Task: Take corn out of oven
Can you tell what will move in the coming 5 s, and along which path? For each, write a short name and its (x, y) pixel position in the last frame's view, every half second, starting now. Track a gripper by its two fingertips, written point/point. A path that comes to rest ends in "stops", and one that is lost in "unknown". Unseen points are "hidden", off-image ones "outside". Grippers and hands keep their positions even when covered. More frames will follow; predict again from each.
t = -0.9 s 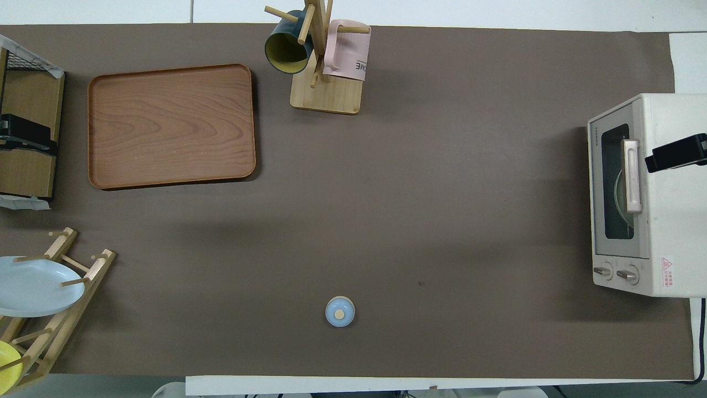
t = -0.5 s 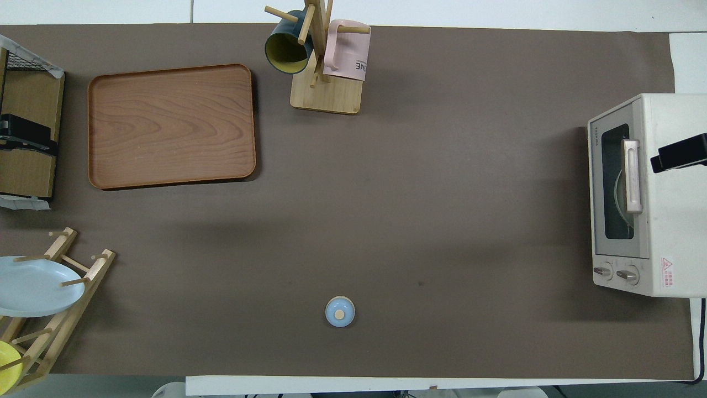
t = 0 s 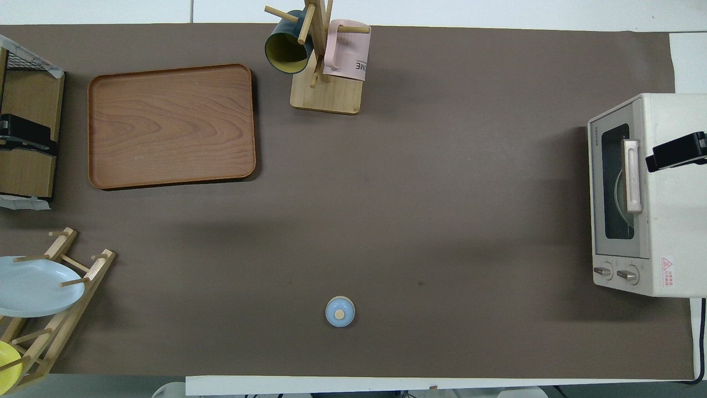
toaster oven door with glass window: (619, 179) (619, 179) (618, 179) (608, 180) (571, 186) (556, 188) stops
light green plate: (643, 200) (643, 200) (643, 200) (643, 200) (643, 200) (643, 200) hidden hidden hidden (362, 203) (344, 207)
yellow corn cob: hidden hidden hidden hidden (615, 206) (615, 206) hidden hidden hidden (368, 201) (339, 208)
robot's left gripper: (49, 148)/outside (49, 148)/outside (49, 148)/outside (49, 148)/outside (49, 148)/outside (49, 148)/outside (49, 148)/outside (49, 148)/outside (49, 148)/outside (49, 148)/outside (66, 164)/(8, 171)
robot's right gripper: outside/(653, 167) (629, 166)/(618, 167) (640, 177)/(639, 177) (615, 176)/(614, 176) (525, 169)/(524, 169) (533, 151)/(516, 153) (583, 191)/(552, 190) (574, 198)/(564, 199) (458, 188)/(457, 188) (304, 201)/(302, 201) (315, 184)/(294, 177)

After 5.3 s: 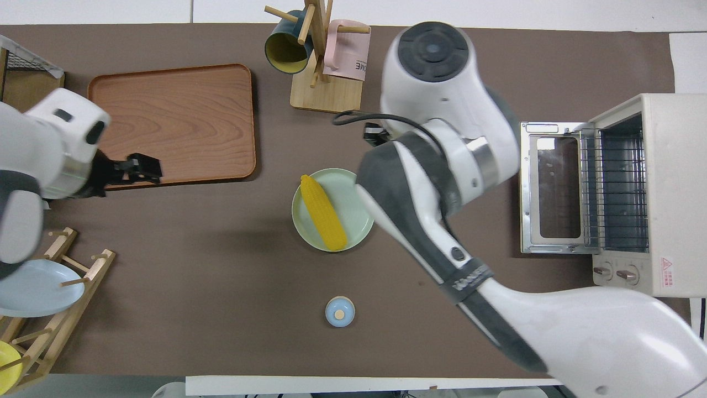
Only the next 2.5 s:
toaster oven door with glass window: (556, 188) (556, 188) (560, 187) (585, 184) (617, 179) (619, 179)
yellow corn cob: (323, 212) (320, 210) (304, 195) (263, 170) (175, 124) (159, 114)
robot's left gripper: (159, 177)/(108, 190) (310, 191)/(273, 210) (338, 205)/(306, 219) (275, 163)/(252, 169) (172, 123)/(149, 126) (177, 113)/(146, 114)
robot's right gripper: (412, 158)/(396, 155) (491, 188)/(490, 188) (516, 191)/(515, 191) (553, 179)/(551, 179) (666, 165)/(627, 167) outside/(652, 183)

